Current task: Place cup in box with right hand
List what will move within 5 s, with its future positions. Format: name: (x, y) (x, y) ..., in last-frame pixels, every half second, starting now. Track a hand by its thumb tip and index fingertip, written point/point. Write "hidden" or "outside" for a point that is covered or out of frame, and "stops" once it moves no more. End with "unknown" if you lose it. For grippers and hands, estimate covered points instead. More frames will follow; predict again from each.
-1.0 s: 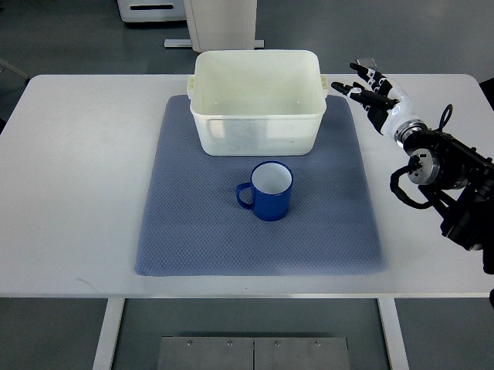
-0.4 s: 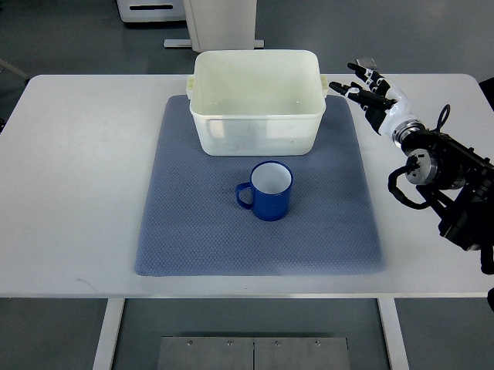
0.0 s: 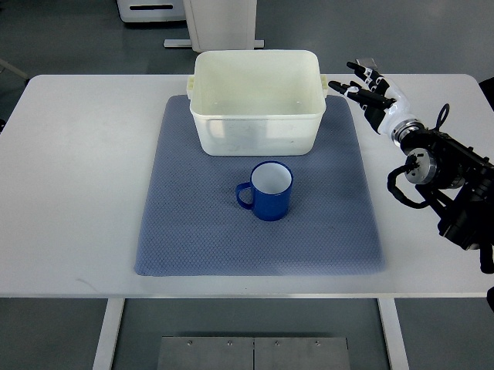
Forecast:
right robot hand: (329, 83)/(347, 63) (329, 75)/(348, 54) (330, 66)/(349, 43) (301, 83)/(308, 48) (265, 106)/(259, 56) (248, 148)/(231, 95) (249, 179)/(229, 132) (257, 192)/(239, 147) (264, 199)/(246, 156) (268, 205)/(252, 162) (266, 205)/(259, 167)

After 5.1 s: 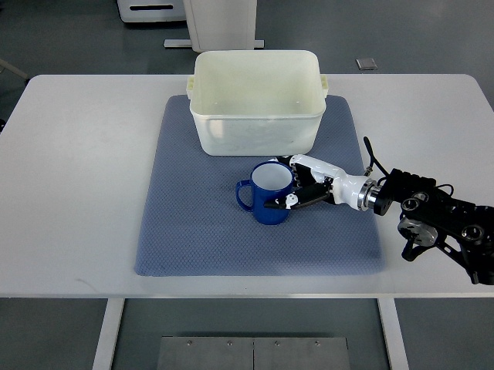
blue mug: (269, 193) (271, 160) (279, 92) (279, 46) (276, 54) (280, 70) (276, 73) (271, 69) (266, 69) (251, 96) (235, 123)
right robot hand: (265, 204)/(260, 167) (267, 173)/(268, 131) (274, 103)/(281, 59) (268, 51)/(285, 13) (260, 54)/(284, 26) (263, 69)/(288, 43) (259, 73)/(283, 47) (255, 70)/(278, 42) (258, 62)/(282, 32) (284, 48)/(306, 19) (310, 34)/(331, 6)

